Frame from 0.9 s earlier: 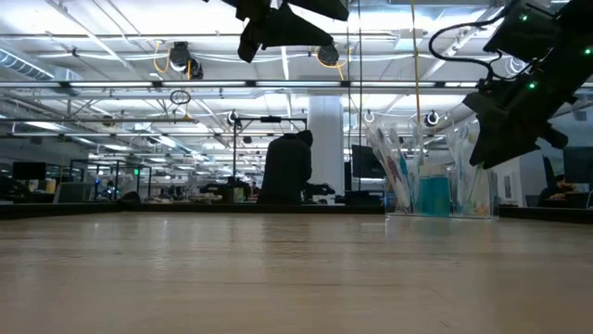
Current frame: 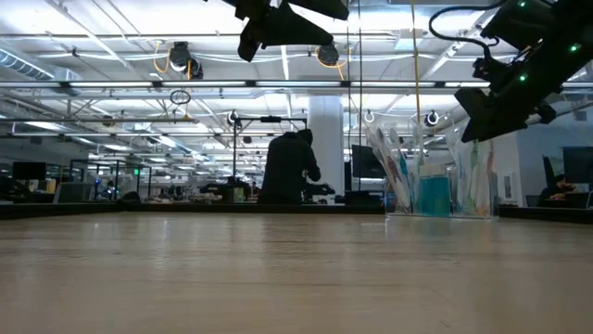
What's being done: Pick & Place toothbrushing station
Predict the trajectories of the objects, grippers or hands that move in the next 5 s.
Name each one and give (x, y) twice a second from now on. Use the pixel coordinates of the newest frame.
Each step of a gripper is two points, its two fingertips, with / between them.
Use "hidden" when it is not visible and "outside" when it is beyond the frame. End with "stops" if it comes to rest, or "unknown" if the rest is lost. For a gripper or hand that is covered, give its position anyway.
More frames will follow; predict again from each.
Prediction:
robot's left gripper: (333, 39)/(346, 16) (333, 39)/(346, 16) (331, 42)/(345, 20) (330, 43)/(344, 21) (330, 44)/(344, 22) (330, 44)/(344, 22) (331, 50)/(344, 31) (327, 40)/(337, 23) (241, 3)/outside (180, 19)/(176, 5) (159, 50)/(148, 41)
robot's right gripper: (467, 138)/(476, 138) (460, 143)/(473, 143) (445, 127)/(461, 126) (440, 120)/(457, 122) (446, 103)/(458, 108) (453, 86)/(458, 87) (452, 105)/(452, 105) (452, 113)/(452, 113) (421, 50)/(421, 50) (430, 101)/(430, 101) (437, 100)/(437, 100)

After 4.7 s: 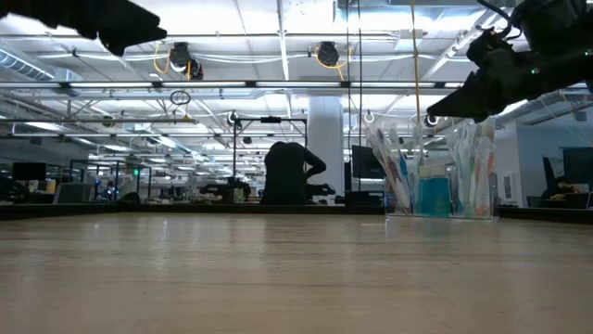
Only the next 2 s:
robot's left gripper: (169, 31)/(163, 18) (160, 66)/(152, 58) (162, 81)/(154, 74) stops
robot's right gripper: (429, 109)/(429, 109) (440, 98)/(440, 98) (446, 112)/(446, 112) (452, 127)/(452, 127) (469, 135)/(469, 135)

